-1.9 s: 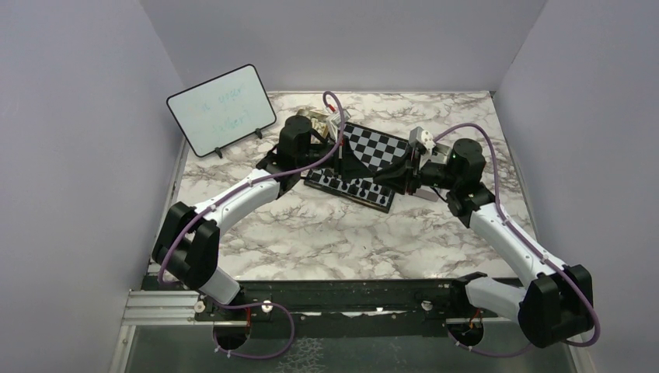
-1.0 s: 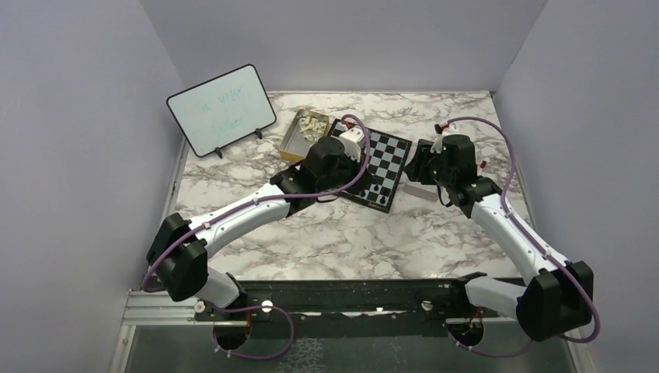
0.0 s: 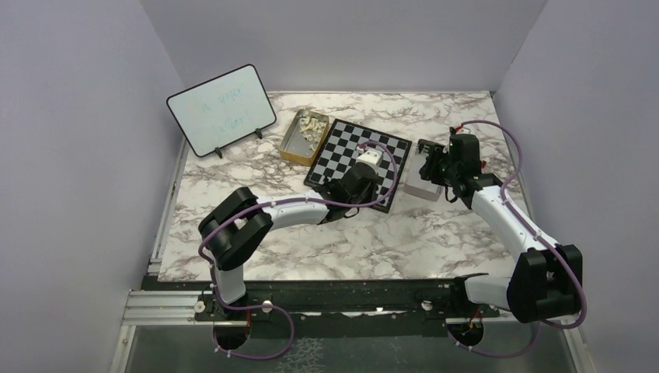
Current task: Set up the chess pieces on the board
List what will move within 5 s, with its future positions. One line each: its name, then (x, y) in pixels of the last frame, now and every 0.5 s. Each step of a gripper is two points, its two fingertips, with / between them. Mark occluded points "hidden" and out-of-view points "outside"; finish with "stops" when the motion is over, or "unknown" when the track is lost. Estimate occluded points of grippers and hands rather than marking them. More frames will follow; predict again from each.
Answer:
robot's left gripper: (373, 191)/(373, 191) (373, 194)/(373, 194) (373, 195)/(373, 195) (371, 194)/(373, 195) (371, 194)/(374, 195) (367, 188)/(378, 192) (336, 156)/(362, 161) (302, 175)/(329, 185) (291, 175)/(319, 186) (287, 173)/(316, 183) (286, 172)/(315, 182)
robot's right gripper: (422, 170)/(434, 173) (421, 172)/(433, 175) (421, 172)/(433, 175) (421, 171)/(433, 174) (421, 172)/(433, 175) (419, 170)/(431, 173) (428, 161)/(440, 163) (434, 163)/(444, 164) (435, 163)/(444, 162) (434, 168)/(443, 168) (434, 170)/(440, 170)

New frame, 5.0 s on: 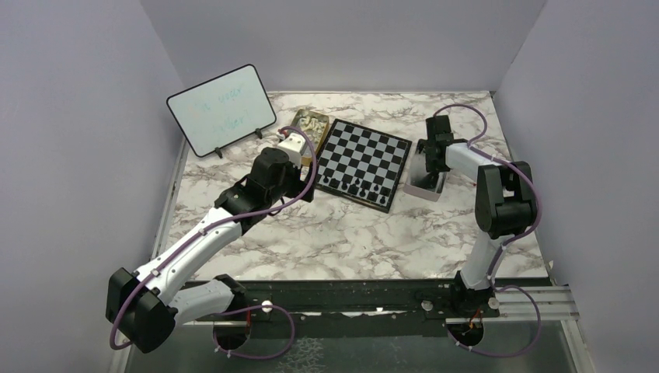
black chess piece: (431, 185) (431, 185) (429, 172) (410, 163) (386, 165) (371, 169) (373, 170) (369, 174) (351, 175) hidden hidden
robot's left gripper: (286, 172)/(315, 182) (286, 172)/(315, 182) (287, 173)/(315, 182) (309, 168)/(333, 174) (347, 164)/(361, 164) (368, 165)/(376, 163) (372, 166)/(374, 165) (369, 170)/(370, 169) (348, 167)/(350, 168) (319, 163)/(321, 163) (314, 173)/(316, 173)
robot's right gripper: (434, 170)/(440, 170) (433, 171)/(439, 171) (432, 168)/(436, 168) (419, 155)/(423, 155) (383, 167)/(386, 164) (373, 169)/(375, 165) (372, 172)/(374, 169) (371, 178)/(375, 169) (372, 186)/(389, 169) (377, 185)/(398, 175) (385, 184)/(410, 177)

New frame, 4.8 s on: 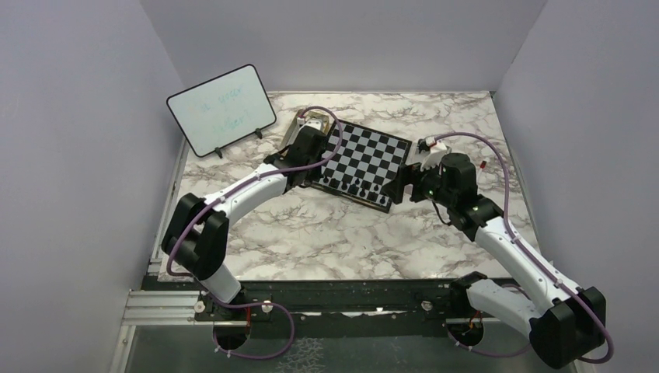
robot's left gripper: (314, 169)/(316, 169) (314, 174)/(316, 174) (314, 174)/(316, 174) (316, 173)/(318, 173) (313, 172)/(321, 173) (312, 160)/(326, 161) (304, 148)/(334, 152) (297, 169)/(324, 178) (304, 178)/(329, 191) stops
robot's right gripper: (384, 186)/(408, 179) (386, 184)/(411, 177) (385, 186)/(409, 179) (384, 187)/(409, 179) (384, 187)/(408, 180) (385, 185)/(411, 179) (398, 175)/(427, 174) (418, 164)/(434, 165) (430, 158)/(439, 159) (425, 160)/(433, 160) (425, 158)/(430, 158)

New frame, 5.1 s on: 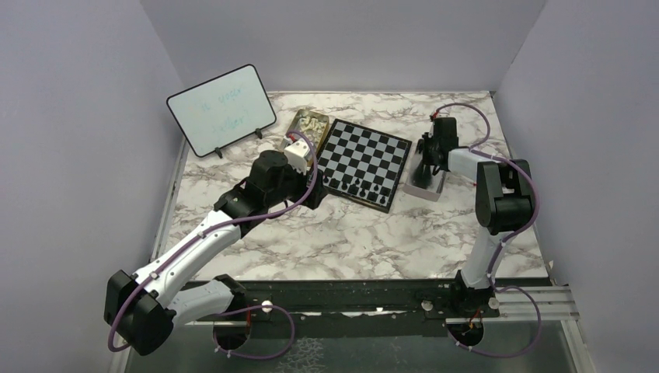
black chess piece: (421, 183) hidden (409, 159) (379, 177) (377, 178) (375, 179) (377, 179) (380, 180) (369, 173) hidden hidden
robot's left gripper: (307, 180)/(328, 191) (309, 184)/(328, 193) (320, 167)/(338, 173) (352, 167)/(361, 166) (367, 169)/(372, 167) (374, 173)/(377, 171) (378, 178)/(380, 176) (379, 178)/(379, 178) (370, 170)/(370, 170) (337, 154)/(337, 154) (321, 160)/(321, 160)
robot's right gripper: (425, 158)/(429, 158) (427, 151)/(431, 151) (409, 158)/(412, 157) (381, 176)/(383, 173) (378, 180)/(379, 176) (378, 180)/(379, 177) (378, 180)/(379, 177) (377, 182)/(380, 177) (377, 190)/(392, 167) (381, 187)/(399, 168) (381, 188)/(399, 170)

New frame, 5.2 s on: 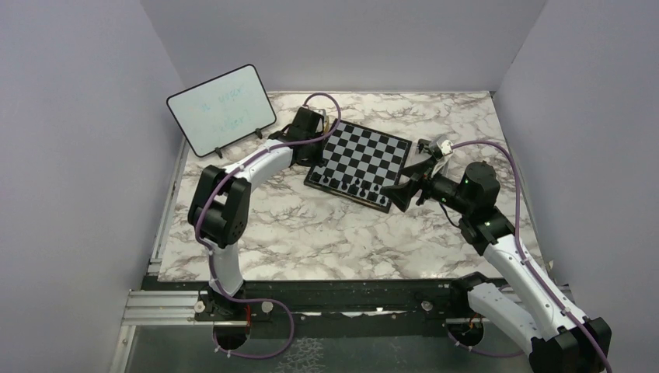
robot's left gripper: (321, 162)/(321, 162) (320, 166)/(320, 166) (320, 166)/(320, 166) (318, 166)/(321, 167) (314, 159)/(324, 160) (307, 157)/(326, 160) (292, 181)/(318, 186) stops
robot's right gripper: (381, 188)/(399, 170) (381, 188)/(399, 170) (381, 188)/(399, 170) (381, 188)/(399, 170) (385, 176)/(407, 167) (392, 163)/(419, 162) (413, 160)/(431, 158) (428, 155)/(433, 156) (420, 151)/(424, 153) stops

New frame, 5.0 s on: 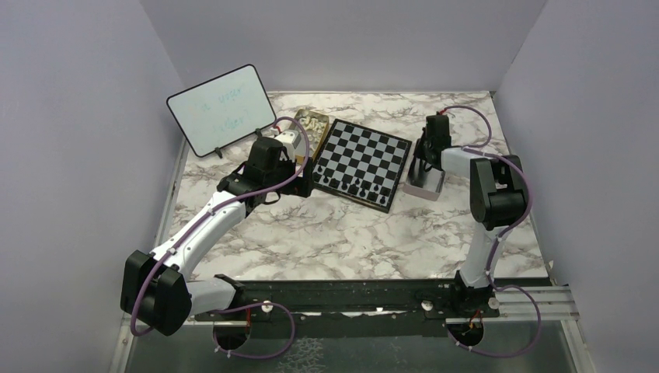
black chess piece: (415, 180) (415, 180) (415, 180) (411, 171) (401, 166) (384, 176) (363, 196) (357, 199) (357, 196) (359, 192) hidden
robot's left gripper: (287, 179)/(314, 185) (287, 179)/(314, 185) (287, 179)/(314, 185) (295, 179)/(319, 186) (321, 179)/(336, 191) (343, 188)/(346, 212) (356, 186)/(351, 210) (356, 194)/(352, 211) (356, 197)/(354, 206) (354, 193)/(353, 196) (356, 186)/(357, 189)
robot's right gripper: (417, 151)/(421, 152) (417, 149)/(420, 150) (419, 150)/(420, 150) (424, 141)/(426, 142) (408, 152)/(409, 152) (375, 181)/(376, 181) (362, 202)/(362, 201) (355, 204)/(356, 204) (354, 203)/(355, 202) (354, 194)/(354, 194) (355, 183)/(356, 183)

